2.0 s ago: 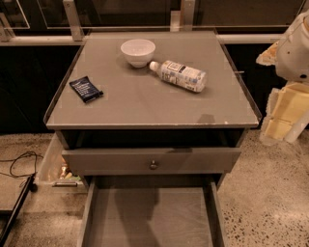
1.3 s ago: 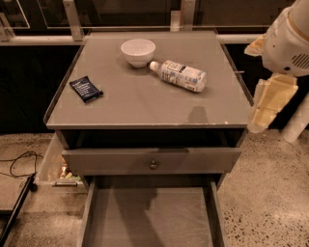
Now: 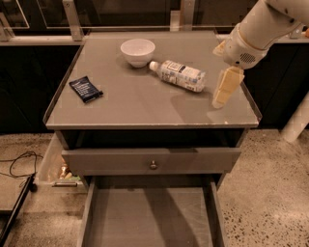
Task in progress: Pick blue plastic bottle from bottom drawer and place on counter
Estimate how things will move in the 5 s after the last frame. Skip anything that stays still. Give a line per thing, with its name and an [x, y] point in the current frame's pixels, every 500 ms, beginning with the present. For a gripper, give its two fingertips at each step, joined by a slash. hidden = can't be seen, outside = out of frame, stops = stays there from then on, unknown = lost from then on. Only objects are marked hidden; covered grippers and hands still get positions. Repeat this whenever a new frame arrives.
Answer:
robot gripper with yellow fingers: [217, 106]/[214, 52] [215, 105]/[212, 51] [210, 102]/[209, 50] [200, 95]/[200, 49] [191, 91]/[193, 50] [185, 92]/[189, 53] [181, 94]/[188, 57] [180, 91]/[187, 62] [179, 89]/[185, 67] [180, 87]/[184, 69] [181, 86]/[184, 69]

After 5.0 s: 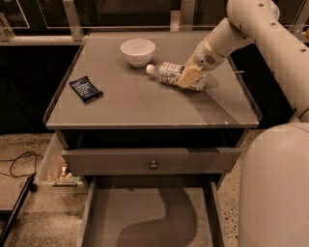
clear plastic bottle with white cap: [178, 76] [176, 76] [176, 76] [180, 76] [189, 79] [200, 88] [211, 111] [217, 132] [218, 146] [196, 157] [182, 165]
robot gripper with yellow fingers: [181, 86]/[184, 69] [179, 86]/[183, 69] [179, 85]/[183, 68] [184, 86]/[187, 68] [195, 90]/[197, 69] [206, 101]/[207, 78] [215, 125]/[217, 99] [220, 148]/[222, 120] [223, 164]/[225, 135] [201, 173]/[204, 147] [186, 180]/[190, 156]

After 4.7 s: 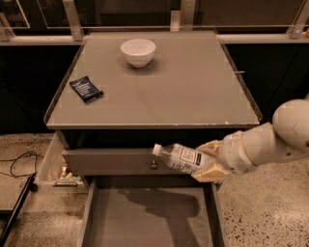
clear plastic bottle with white cap: [189, 161] [179, 168] [177, 174] [180, 178] [175, 187] [169, 201] [167, 207] [166, 209] stops
robot gripper with yellow fingers: [194, 176]/[197, 151] [182, 182]/[186, 159] [181, 188]/[184, 165] [183, 193]/[185, 169] [178, 202]/[181, 178] [173, 215]/[176, 192] [171, 221]/[174, 198] [170, 223]/[173, 200] [170, 224]/[173, 202] [169, 225]/[172, 203] [167, 224]/[171, 203]

